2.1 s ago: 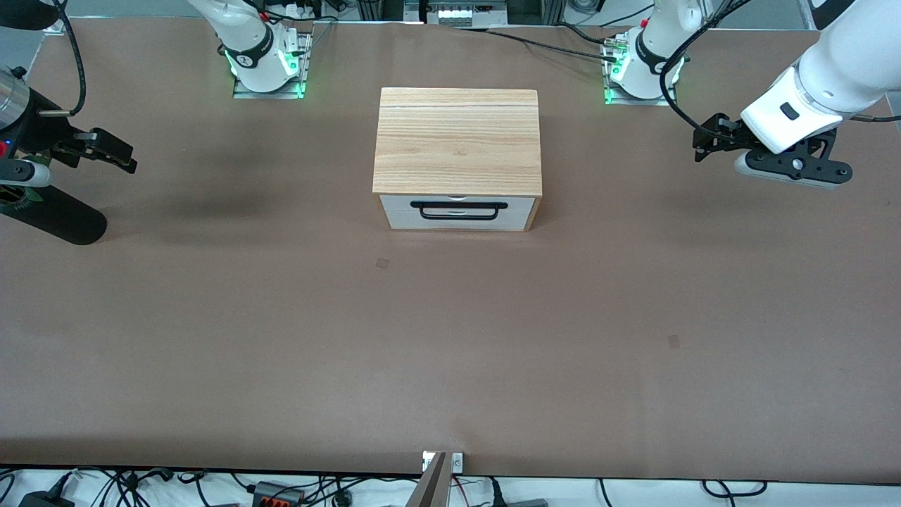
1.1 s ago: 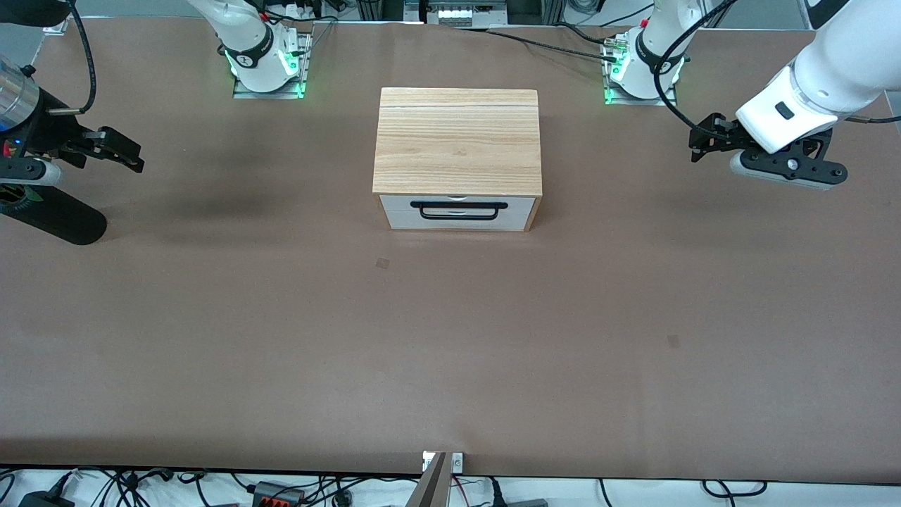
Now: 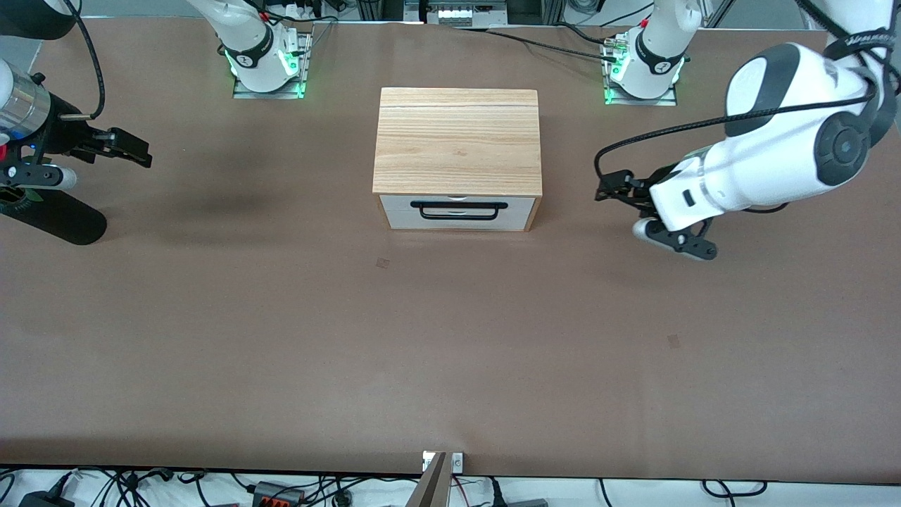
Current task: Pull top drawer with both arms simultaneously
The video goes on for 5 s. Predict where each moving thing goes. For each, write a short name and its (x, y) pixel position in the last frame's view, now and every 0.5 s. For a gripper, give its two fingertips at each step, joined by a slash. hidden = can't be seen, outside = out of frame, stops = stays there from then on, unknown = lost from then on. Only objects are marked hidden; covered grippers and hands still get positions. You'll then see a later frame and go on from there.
robot's left gripper: (597, 196)/(637, 212) (568, 223)/(602, 237) (554, 227)/(581, 247) (534, 229)/(552, 248) (509, 223)/(523, 239) (494, 212)/(504, 226) (489, 210)/(495, 219) (480, 207)/(484, 213) (480, 210)/(482, 213) (479, 211)/(481, 214) (478, 217)/(479, 219)
robot's right gripper: (95, 159)/(147, 163) (117, 181)/(166, 181) (232, 209)/(263, 198) (309, 243)/(321, 226) (364, 242)/(368, 224) (402, 235)/(403, 219) (421, 223)/(422, 208) (428, 221)/(430, 210) (435, 215)/(436, 211) stops

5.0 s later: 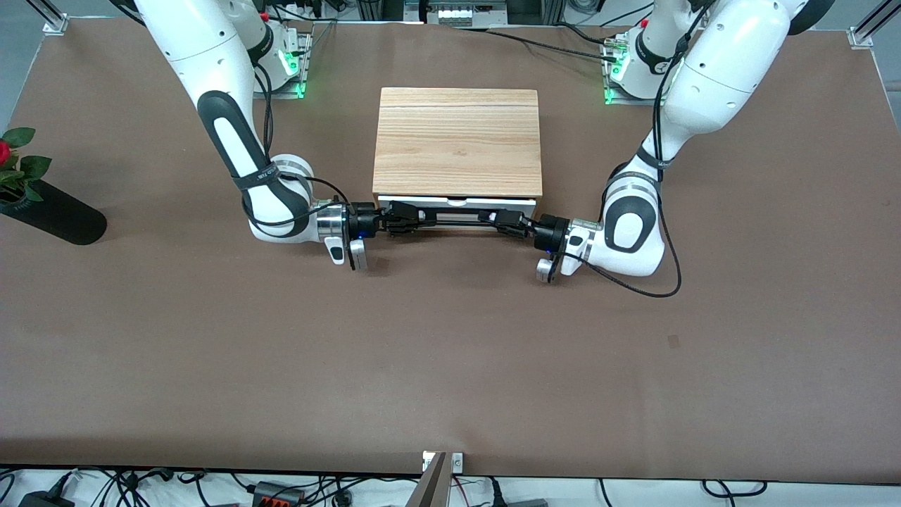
white-fronted wooden drawer with black handle: (458, 208) (458, 214) (458, 220) (458, 224) (456, 227) stops
robot's left gripper: (478, 217)/(479, 219) (478, 229)/(479, 231) (480, 244)/(481, 246) (480, 252)/(482, 254) (486, 257)/(490, 264) (489, 259)/(496, 272) (504, 268)/(519, 287) (536, 261)/(558, 287) (616, 230)/(648, 258) (667, 200)/(713, 225) (686, 187)/(740, 199)
robot's right gripper: (435, 221)/(435, 217) (434, 233)/(435, 230) (436, 248)/(437, 245) (435, 256)/(436, 252) (431, 260)/(432, 257) (414, 277)/(418, 264) (387, 274)/(399, 257) (308, 267)/(340, 251) (213, 234)/(256, 223) (141, 215)/(195, 212) (85, 188)/(144, 192)

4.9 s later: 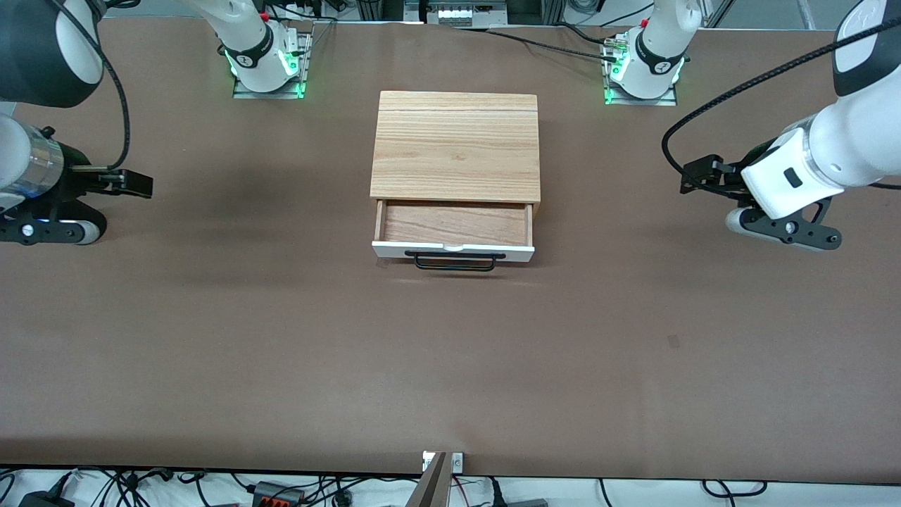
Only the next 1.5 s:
robot's left gripper: (683, 188)/(735, 201) (683, 174)/(737, 185) (677, 154)/(730, 163) (673, 150)/(725, 159)
robot's right gripper: (88, 189)/(147, 192) (87, 195)/(141, 198) (69, 186)/(120, 189) (60, 171)/(113, 174)

